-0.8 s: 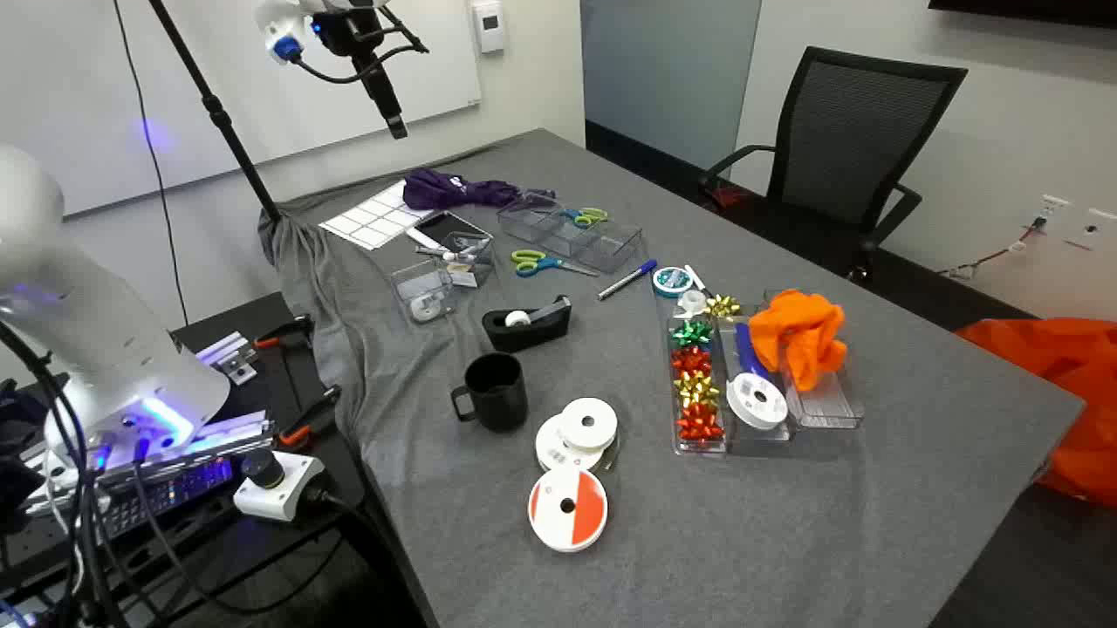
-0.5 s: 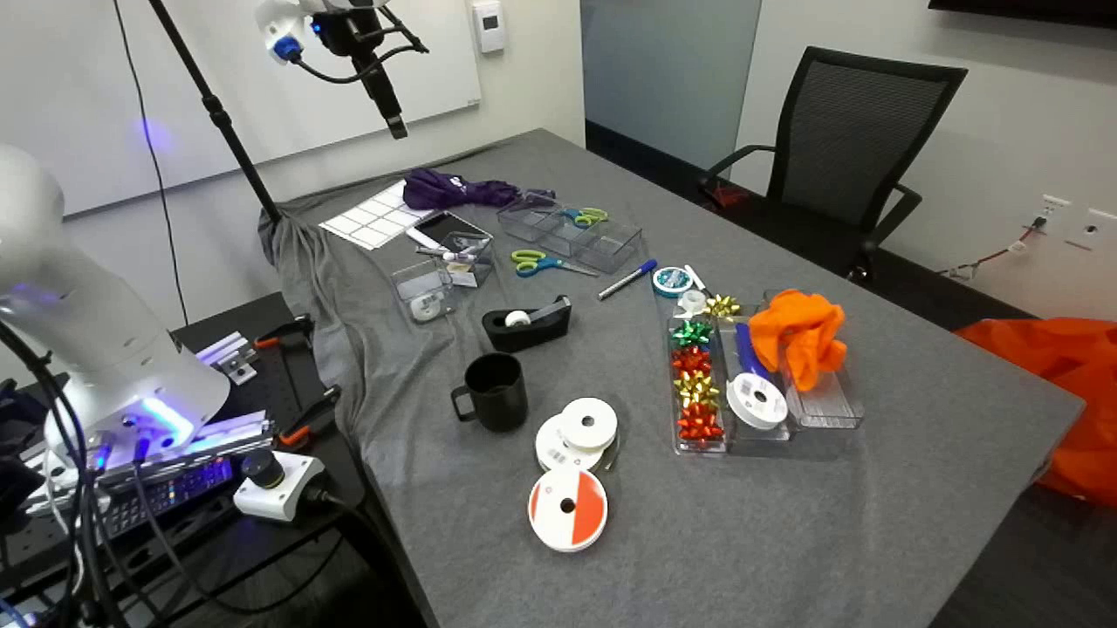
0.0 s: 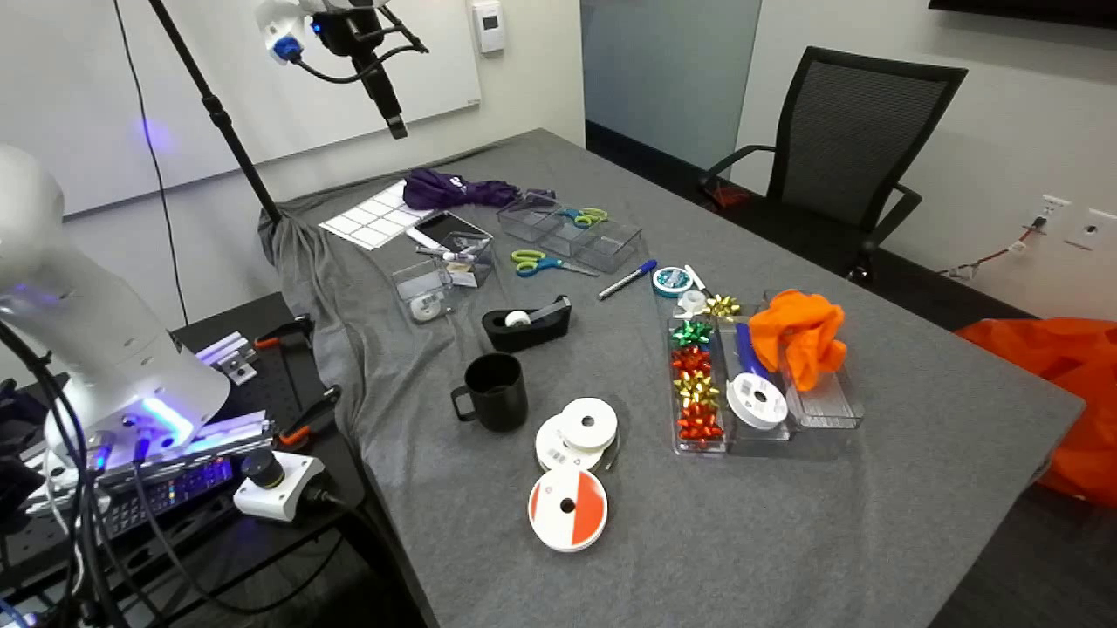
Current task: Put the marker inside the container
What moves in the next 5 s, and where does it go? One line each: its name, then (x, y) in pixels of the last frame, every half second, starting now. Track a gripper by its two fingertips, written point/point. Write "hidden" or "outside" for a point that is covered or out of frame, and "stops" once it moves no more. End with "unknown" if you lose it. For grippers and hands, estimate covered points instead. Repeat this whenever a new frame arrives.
black robot gripper: (400, 138)/(396, 129) (400, 138)/(396, 129) (400, 138)/(396, 129) (405, 135)/(400, 126) (460, 115)/(434, 102) (525, 103)/(479, 94) (551, 101)/(502, 95) (571, 139)/(527, 127) (602, 194)/(561, 177) (626, 236)/(586, 218) (632, 263)/(594, 245)

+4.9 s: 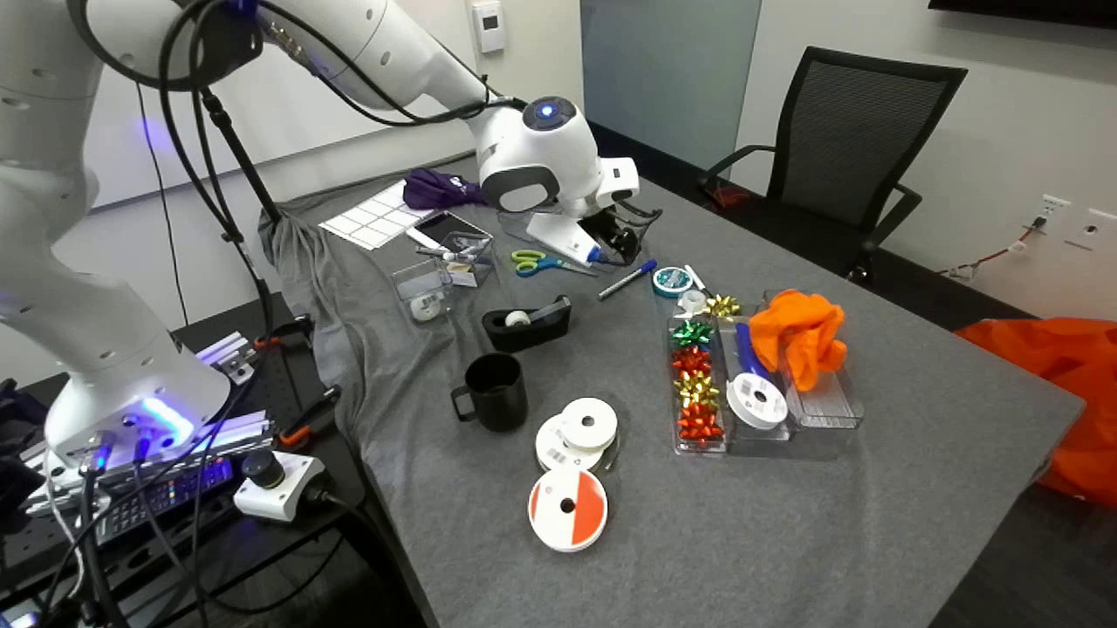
grey marker with blue cap: (627, 279) (627, 279) (627, 280) (629, 280) (630, 281) (634, 273) (640, 239) (610, 200) (603, 211) (595, 223) (591, 233)
black robot gripper: (632, 260)/(593, 242) (634, 283)/(597, 263) (634, 290)/(605, 272) (633, 287)/(614, 276) (632, 285)/(624, 279) (636, 277)/(629, 272) (642, 240)/(635, 235) (614, 201)/(607, 196) (607, 214)/(603, 208) (600, 226)/(600, 220) (599, 235)/(602, 224)

